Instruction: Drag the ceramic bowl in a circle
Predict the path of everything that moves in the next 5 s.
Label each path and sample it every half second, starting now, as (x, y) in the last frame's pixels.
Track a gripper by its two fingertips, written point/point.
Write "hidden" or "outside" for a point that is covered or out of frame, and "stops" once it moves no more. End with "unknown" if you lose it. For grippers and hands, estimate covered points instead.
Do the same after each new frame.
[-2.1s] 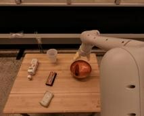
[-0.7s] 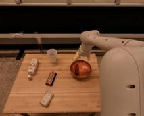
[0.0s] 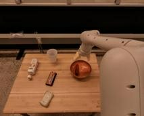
orange-brown ceramic bowl: (81, 70) (81, 70) (81, 70) (81, 70) (81, 70) (81, 70) (81, 70) (82, 69) (81, 69) (76, 70) (71, 76)
dark brown wrapped snack: (77, 70) (77, 70) (77, 70) (77, 70) (77, 70) (77, 70) (77, 70) (78, 69) (78, 70) (72, 72) (67, 77)
robot's right gripper: (74, 61)/(88, 60) (74, 61)/(88, 60) (74, 61)/(88, 60) (79, 61)/(93, 60) (83, 64)/(96, 64) (84, 67)/(96, 68) (87, 70)/(93, 70) (91, 71)/(92, 71) (94, 68)/(95, 68) (87, 68)/(88, 68) (81, 73)/(82, 73)

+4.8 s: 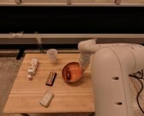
orange-brown ceramic bowl: (72, 72) (72, 80) (84, 80) (91, 78) (87, 74) (78, 75) (73, 80) (78, 82) (81, 76) (83, 73) (78, 76)
dark brown wrapped snack: (68, 74) (69, 81) (80, 81) (87, 80) (83, 75) (74, 76) (69, 83) (74, 84) (77, 78) (79, 75) (74, 78)
robot's right gripper: (83, 71)/(84, 71) (81, 77)/(82, 77) (92, 79)/(93, 79) (103, 74)/(104, 74) (97, 70)/(98, 70) (87, 69)/(88, 69) (82, 76)/(83, 76) (90, 77)/(91, 77) (98, 71)/(99, 71) (91, 68)/(92, 68) (84, 70)/(84, 70)

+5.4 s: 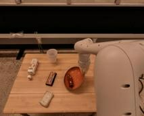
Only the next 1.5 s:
orange-brown ceramic bowl: (74, 79) (76, 77) (78, 76) (81, 76)
dark brown wrapped snack: (70, 81) (72, 78) (74, 78) (79, 80)
robot's right gripper: (82, 74)/(86, 73) (80, 72)/(93, 70) (79, 72)/(93, 69) (79, 69)/(92, 66)

